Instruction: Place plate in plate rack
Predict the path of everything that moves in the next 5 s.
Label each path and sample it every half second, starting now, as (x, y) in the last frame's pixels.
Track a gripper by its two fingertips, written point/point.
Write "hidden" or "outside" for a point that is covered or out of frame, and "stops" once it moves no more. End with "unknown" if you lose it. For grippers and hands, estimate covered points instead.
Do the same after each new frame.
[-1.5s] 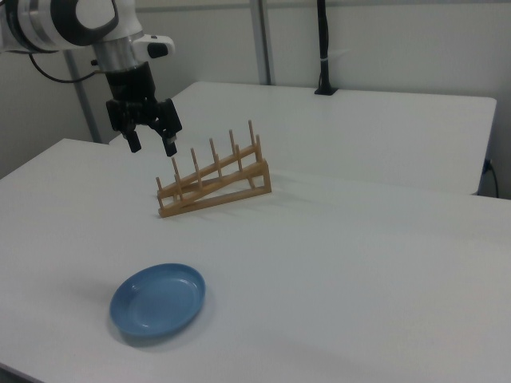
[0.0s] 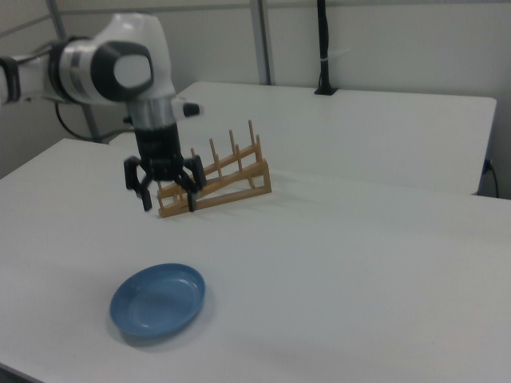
blue plate: (158, 300) (158, 300) (159, 298) (166, 263) (168, 212) (165, 144) (183, 126) (200, 114) (203, 125) (207, 136) (207, 141)
gripper: (193, 210)/(152, 210) (218, 274)/(178, 276) (210, 302)/(199, 302) (214, 275)/(212, 275) (210, 197)/(207, 197) (196, 138)/(194, 138) (196, 104)/(195, 104) (207, 114)/(206, 114) (208, 120)/(207, 120) (213, 132)/(212, 132) (216, 134)/(204, 137)

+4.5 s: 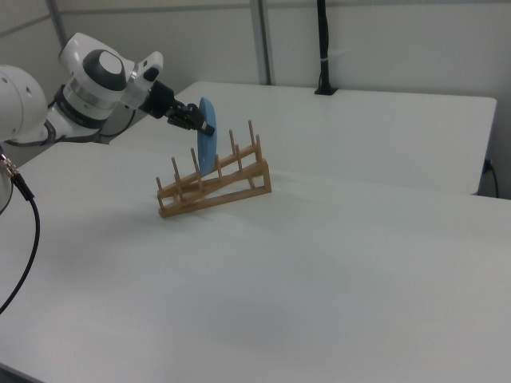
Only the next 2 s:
blue plate: (207, 136) (207, 141) (207, 146) stops
gripper: (213, 133)/(212, 133) (215, 132)/(202, 136) (194, 125)/(176, 123) (184, 142)/(157, 139) (179, 160)/(146, 155)

